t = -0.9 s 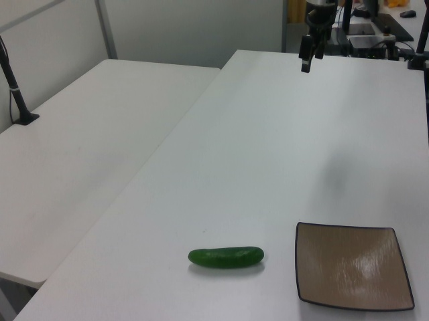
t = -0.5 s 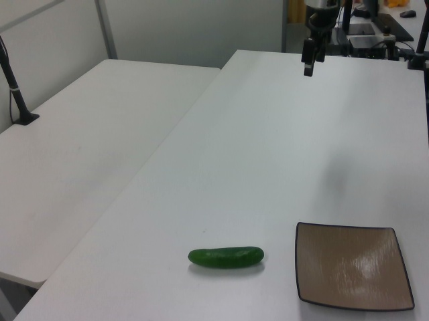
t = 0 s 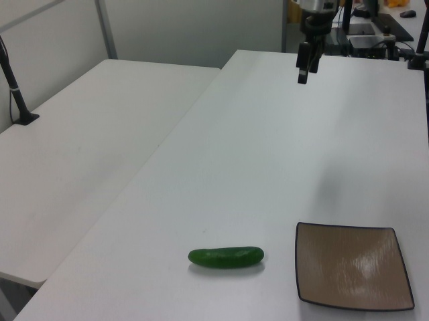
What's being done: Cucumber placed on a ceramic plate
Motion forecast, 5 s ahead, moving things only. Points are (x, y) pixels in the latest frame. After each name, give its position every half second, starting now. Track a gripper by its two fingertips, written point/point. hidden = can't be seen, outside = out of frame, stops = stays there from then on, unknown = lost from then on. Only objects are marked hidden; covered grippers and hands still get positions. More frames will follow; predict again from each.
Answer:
green cucumber: (226, 257) (226, 257) (226, 257) (226, 257) (227, 259) (231, 215) (276, 201) (320, 229) (341, 269) (342, 263) (342, 258)
gripper: (313, 74)/(303, 84) (268, 113)/(260, 126) (237, 165)/(231, 182) (234, 224)/(231, 250) (237, 250)/(237, 270) (231, 219)/(229, 232) (286, 183)/(288, 196) (330, 213)/(335, 229) (333, 209)/(346, 242) (335, 162)/(338, 190) (315, 80)/(306, 97)

